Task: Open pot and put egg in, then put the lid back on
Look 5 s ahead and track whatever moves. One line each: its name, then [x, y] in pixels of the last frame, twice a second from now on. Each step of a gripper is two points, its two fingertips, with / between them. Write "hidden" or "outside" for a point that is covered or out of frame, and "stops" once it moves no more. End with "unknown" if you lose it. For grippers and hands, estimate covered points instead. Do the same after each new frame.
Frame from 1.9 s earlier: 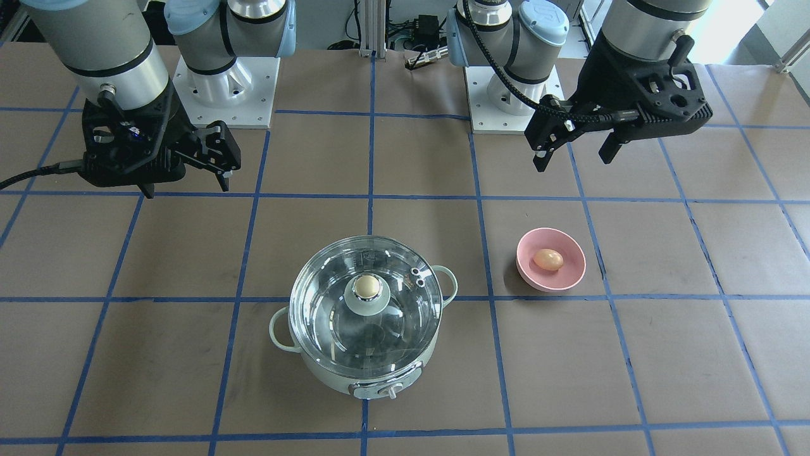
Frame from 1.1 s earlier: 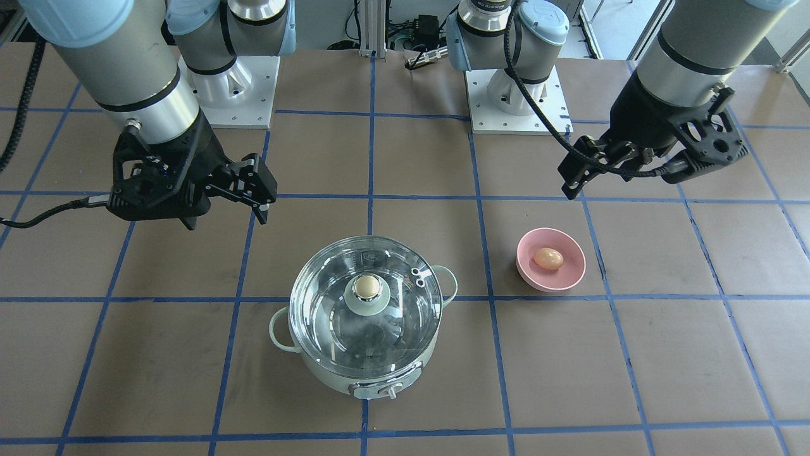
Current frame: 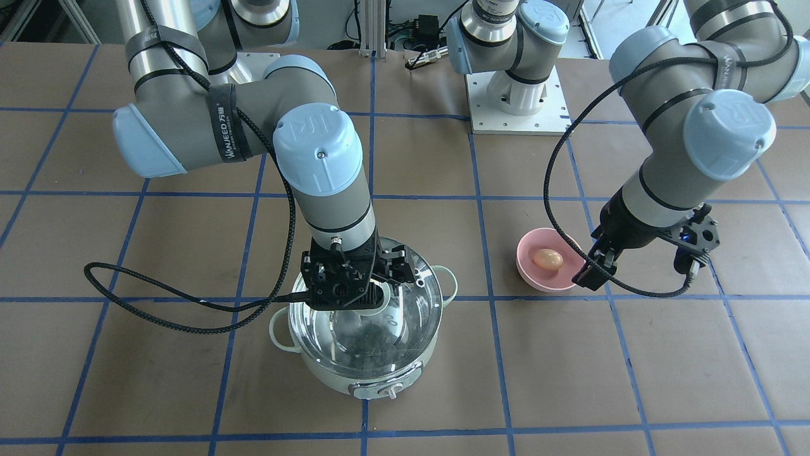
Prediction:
glass pot lid: [366, 304] [366, 304] [350, 301] [286, 291] [222, 280] [165, 271] [131, 266] [121, 263] stops
robot's left gripper: [596, 240]/[579, 281] [567, 233]/[559, 276] [559, 231]/[552, 272] [559, 237]/[551, 277] [555, 235]/[547, 274] [553, 235]/[544, 273] [554, 239]/[545, 277] [553, 240]/[543, 278] [550, 242]/[540, 280] [549, 245]/[540, 282] [546, 251]/[539, 278]
robot's right gripper: [395, 294]/[338, 297] [397, 297]/[343, 300] [386, 299]/[356, 301] [368, 284]/[336, 286] [259, 262]/[223, 266] [172, 261]/[134, 264] [140, 253]/[100, 257] [138, 250]/[98, 254] stops

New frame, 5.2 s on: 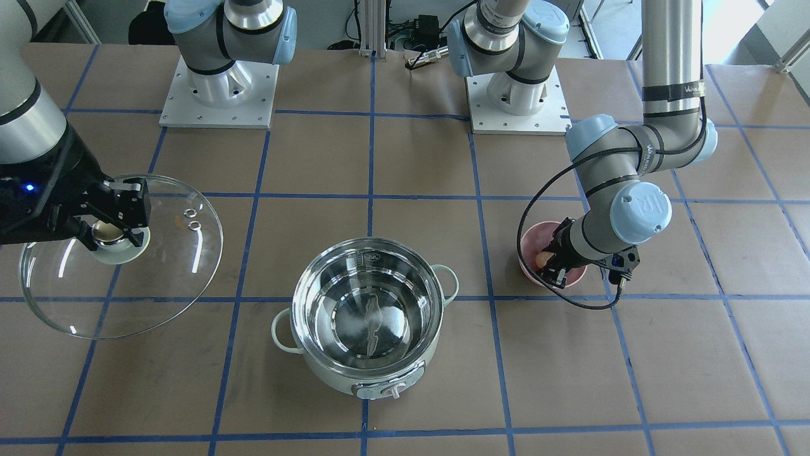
brown egg: [548, 261] [561, 252] [561, 249] [532, 258] [457, 276] [410, 282] [393, 293] [386, 303] [382, 310] [378, 317] [375, 322]
robot's left gripper: [545, 254]/[540, 276] [551, 248]/[545, 267] [580, 242]/[573, 265] [534, 255]/[520, 275] [457, 278]/[434, 291] [417, 288]/[392, 297] [401, 289]/[374, 294] [403, 307]/[376, 309] [395, 321]/[369, 322] [385, 318]/[359, 319] [385, 317]/[359, 318]

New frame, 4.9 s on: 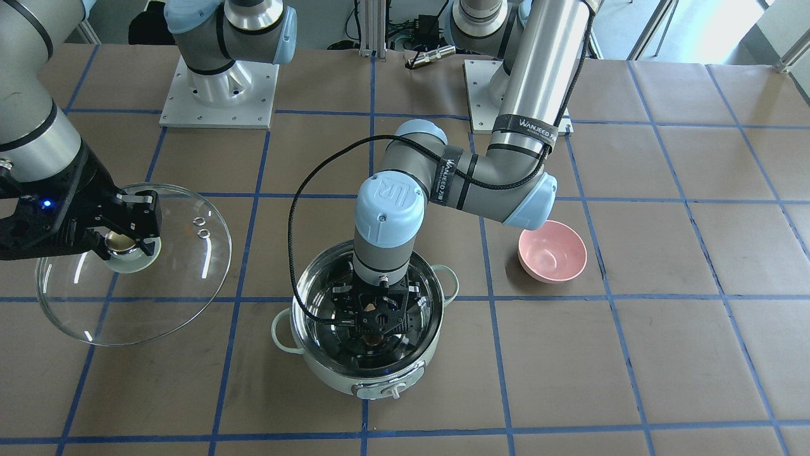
glass pot lid: [134, 265] [135, 266] [137, 265] [177, 269] [256, 278] [334, 286] [353, 289] [367, 292] stops
brown egg: [375, 322] [376, 323] [385, 322] [396, 320] [403, 320] [410, 320] stops
robot's left gripper: [385, 318]/[359, 318] [389, 312]/[353, 313] [399, 292]/[343, 292] [472, 251]/[413, 256] [598, 226]/[543, 244] [617, 162]/[562, 182] [572, 138]/[513, 154] stops
robot's right gripper: [150, 253]/[111, 257] [151, 254]/[112, 258] [152, 253]/[113, 257] [171, 252]/[133, 256] [259, 253]/[224, 256] [348, 273]/[316, 277] [380, 274]/[348, 278] [387, 281]/[356, 285] [387, 283]/[357, 287] stops

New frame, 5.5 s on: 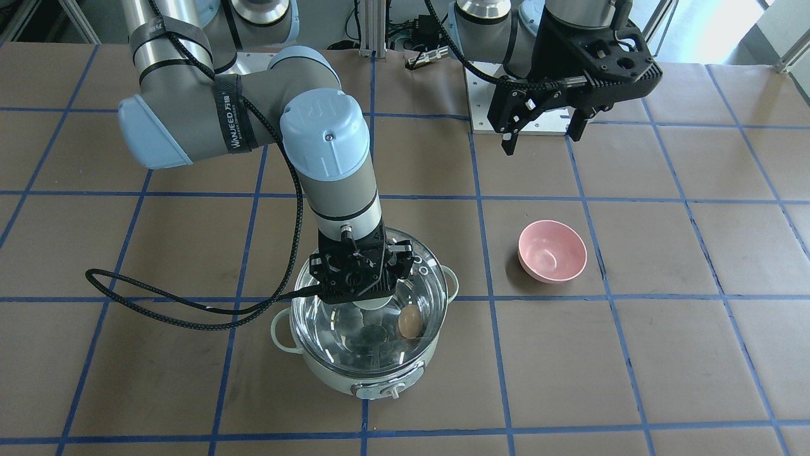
robot's right gripper: [388, 293]/[358, 297] [389, 297]/[358, 301] [385, 302]/[354, 306] [384, 302]/[354, 306] [385, 301]/[355, 305] [386, 298]/[355, 302] [384, 296]/[354, 300] [385, 295]/[355, 299] [395, 279]/[339, 286] [315, 262]/[252, 264] [179, 249]/[110, 243]

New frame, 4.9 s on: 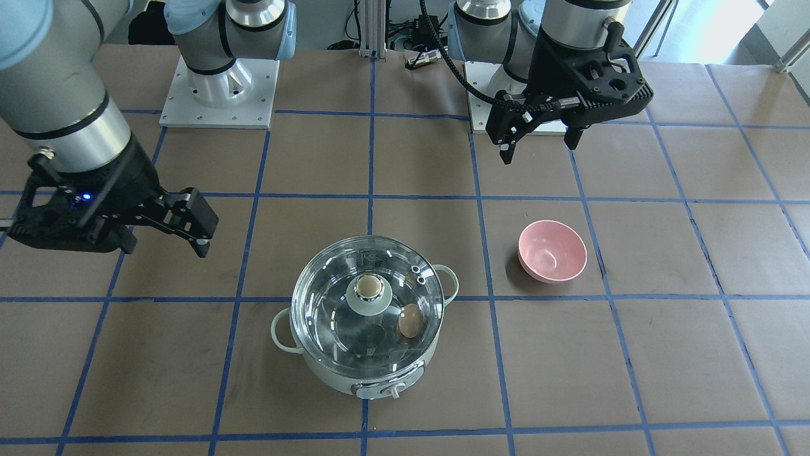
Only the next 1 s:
robot's right gripper: [206, 255]/[138, 251] [149, 231]/[78, 222] [160, 229]/[92, 220]

